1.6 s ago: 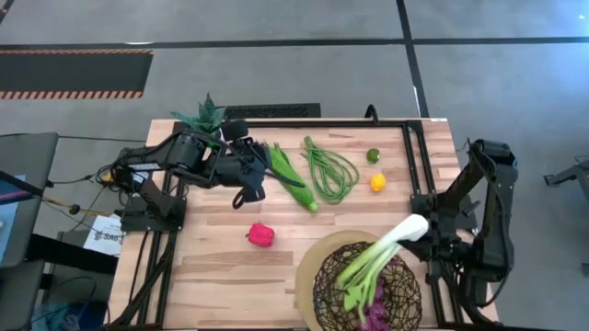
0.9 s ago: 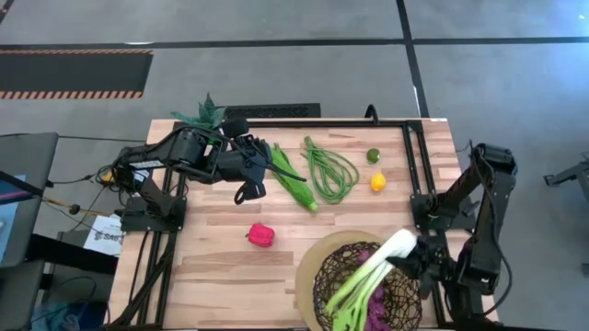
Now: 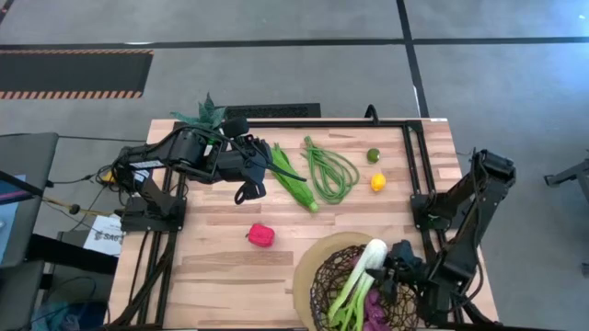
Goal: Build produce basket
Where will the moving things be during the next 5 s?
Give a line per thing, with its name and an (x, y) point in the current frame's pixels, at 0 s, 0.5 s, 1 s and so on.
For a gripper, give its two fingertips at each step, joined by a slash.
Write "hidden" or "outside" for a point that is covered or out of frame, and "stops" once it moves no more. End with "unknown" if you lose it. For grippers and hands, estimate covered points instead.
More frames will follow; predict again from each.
celery with white base: (357, 288) (354, 283) (351, 278) (351, 277) (351, 277) (351, 277) (352, 276) (350, 266) (347, 248) (342, 240) (339, 237)
black wire basket: (364, 295) (364, 296) (364, 296) (364, 296) (364, 296) (364, 296) (365, 295) (358, 286) (351, 272) (348, 265) (346, 262)
string of purple onions: (371, 300) (370, 299) (370, 299) (370, 299) (370, 299) (370, 299) (371, 297) (364, 290) (357, 277) (354, 270) (352, 266)
round tan mat: (349, 286) (349, 286) (349, 286) (349, 286) (349, 286) (349, 286) (350, 285) (345, 277) (342, 265) (338, 257) (336, 254)
robot's left gripper: (263, 148)/(266, 160) (263, 148)/(266, 160) (265, 189)/(266, 199) (290, 243)/(290, 243) (297, 266)/(297, 266) (305, 274)/(305, 274) (307, 263)/(307, 263) (308, 245)/(308, 245) (309, 224)/(309, 224) (299, 217)/(299, 217) (266, 201)/(266, 201)
robot's right gripper: (363, 270)/(368, 259) (362, 276)/(365, 258) (373, 285)/(371, 262) (382, 275)/(382, 274) (386, 266)/(385, 265) (385, 266)/(385, 266) (386, 259)/(386, 259) (387, 257)/(387, 257) (387, 257)/(387, 257) (387, 257)/(387, 257) (384, 252)/(384, 249)

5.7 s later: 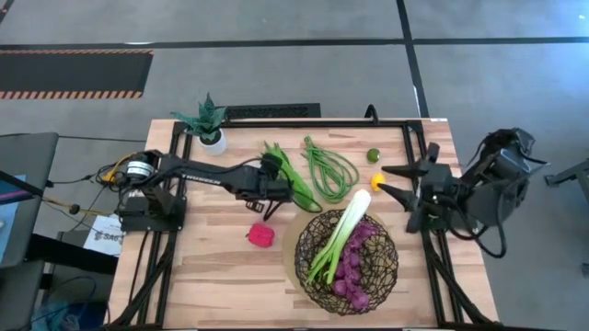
corn in green husk: (290, 178) (291, 178) (293, 177) (295, 177) (297, 177) (292, 172) (291, 175) (293, 192) (301, 212) (324, 222) (329, 225)
robot's left gripper: (271, 174)/(268, 182) (284, 166)/(278, 176) (288, 174)/(281, 182) (293, 171)/(286, 179) (293, 175)/(292, 176) (283, 171)/(283, 171) (281, 166)/(281, 166) (280, 187)/(280, 187) (295, 205)/(295, 205) (321, 216)/(321, 216) (328, 221)/(328, 221)
robot's right gripper: (378, 185)/(383, 169) (379, 189)/(382, 172) (379, 193)/(381, 176) (378, 197)/(380, 181) (378, 197)/(380, 181) (378, 196)/(380, 181) (380, 194)/(380, 185) (388, 166)/(388, 165) (402, 137)/(403, 137) (398, 148)/(398, 148) (398, 151)/(398, 151)

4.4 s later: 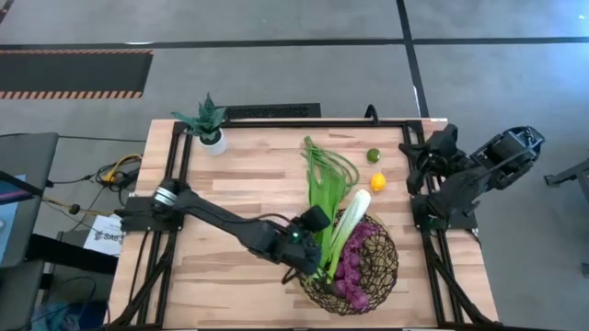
robot's left gripper: (318, 214)/(318, 214) (328, 222)/(328, 222) (327, 216)/(323, 217) (330, 214)/(321, 217) (303, 204)/(302, 215) (242, 189)/(247, 202) (224, 207)/(228, 218) (239, 213)/(241, 224) (243, 223)/(242, 235) (245, 228)/(244, 239) (246, 229)/(246, 241)
robot's right gripper: (398, 146)/(398, 146) (398, 151)/(398, 151) (398, 151)/(398, 151) (398, 151)/(398, 151) (398, 151)/(398, 151) (397, 154)/(397, 153) (397, 154)/(397, 154) (397, 154)/(397, 154) (397, 154)/(397, 154) (394, 158)/(394, 157) (393, 158)/(393, 158)

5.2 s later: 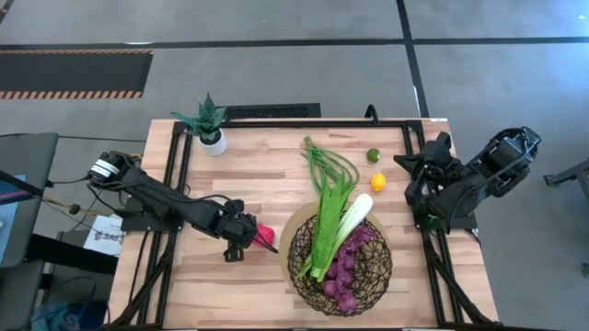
robot's left gripper: (246, 229)/(246, 241) (246, 230)/(246, 241) (247, 231)/(248, 242) (249, 231)/(249, 242) (248, 227)/(248, 238) (245, 228)/(243, 239) (251, 226)/(248, 237) (252, 222)/(249, 233) (250, 219)/(246, 230) (254, 218)/(250, 227) (261, 220)/(257, 229)

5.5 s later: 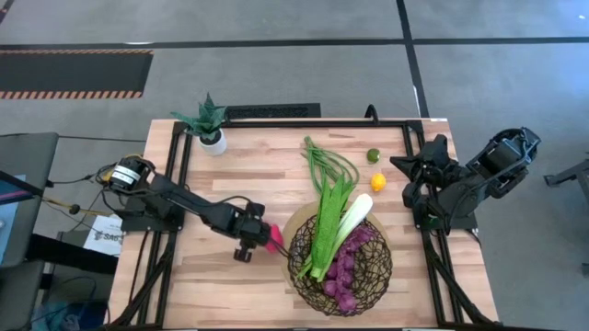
red bell pepper: (271, 237) (275, 243) (275, 243) (273, 243) (272, 243) (270, 242) (281, 245) (300, 251) (314, 256) (305, 257) (304, 257)
robot's left gripper: (261, 233)/(259, 239) (255, 242)/(254, 248) (257, 231)/(254, 237) (264, 228)/(261, 233) (268, 233)/(265, 238) (266, 235)/(266, 236) (264, 225)/(264, 225) (287, 212)/(287, 212) (314, 241)/(314, 241) (302, 238)/(302, 239) (305, 227)/(301, 234)

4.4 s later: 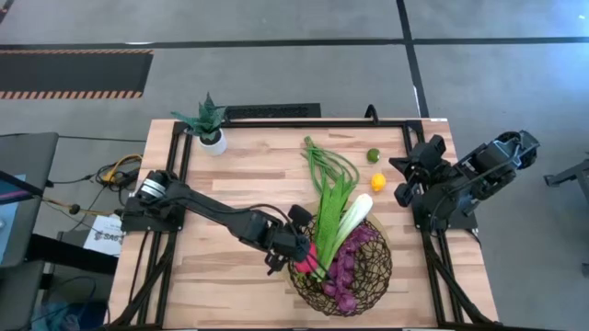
celery with white base: (337, 237) (337, 237) (337, 237) (337, 237) (337, 237) (337, 237) (337, 237) (333, 235) (325, 232) (316, 228) (316, 228)
corn in green husk: (328, 227) (328, 227) (328, 227) (328, 227) (328, 227) (328, 227) (328, 227) (323, 225) (315, 222) (306, 219) (306, 219)
red bell pepper: (306, 257) (304, 257) (304, 258) (305, 260) (304, 261) (303, 261) (303, 261) (298, 259) (290, 257) (282, 254) (282, 254)
black wire basket: (341, 263) (341, 263) (341, 263) (341, 263) (341, 263) (341, 263) (341, 263) (336, 261) (327, 257) (318, 254) (318, 254)
string of purple onions: (345, 269) (345, 269) (345, 269) (345, 269) (345, 269) (345, 269) (345, 269) (341, 267) (334, 263) (325, 259) (325, 259)
round tan mat: (334, 252) (334, 252) (334, 252) (334, 252) (334, 252) (334, 252) (334, 252) (330, 250) (323, 247) (316, 245) (316, 245)
robot's left gripper: (301, 238)/(301, 238) (304, 233)/(300, 238) (302, 221)/(299, 231) (302, 233)/(297, 244) (266, 208)/(266, 220) (250, 216)/(251, 227) (246, 196)/(251, 206) (251, 198)/(255, 208) stops
robot's right gripper: (388, 160)/(389, 160) (388, 162)/(389, 162) (388, 171)/(388, 171) (388, 171)/(388, 171) (390, 188)/(390, 188) (403, 209)/(403, 209) (423, 245)/(423, 245) (410, 253)/(410, 253) (396, 241)/(396, 241) (386, 228)/(386, 228) (392, 203)/(392, 203)

